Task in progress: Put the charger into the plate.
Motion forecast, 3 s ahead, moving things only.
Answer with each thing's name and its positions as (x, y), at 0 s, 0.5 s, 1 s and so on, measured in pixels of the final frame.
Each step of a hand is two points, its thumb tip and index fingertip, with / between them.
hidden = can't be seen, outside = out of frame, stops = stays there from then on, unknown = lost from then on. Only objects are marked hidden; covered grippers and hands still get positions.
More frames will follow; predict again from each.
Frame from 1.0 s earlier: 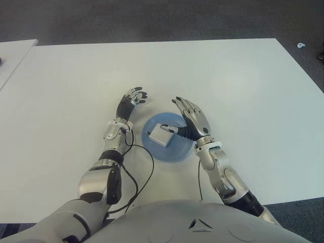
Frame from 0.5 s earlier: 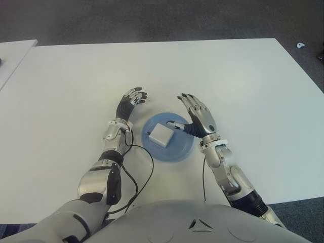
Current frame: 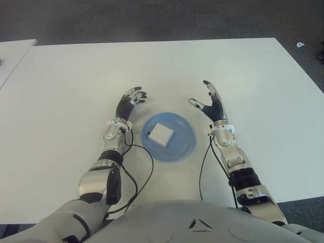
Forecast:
left robot hand: (140, 94)/(141, 88) (139, 95)/(139, 89) (138, 96)/(138, 89) (136, 96)/(135, 88) (134, 95)/(130, 86) (133, 95)/(126, 85) (133, 95)/(125, 84)
right robot hand: (189, 100)/(204, 81) (196, 100)/(211, 83) (193, 103)/(207, 83) (192, 104)/(204, 83) stops

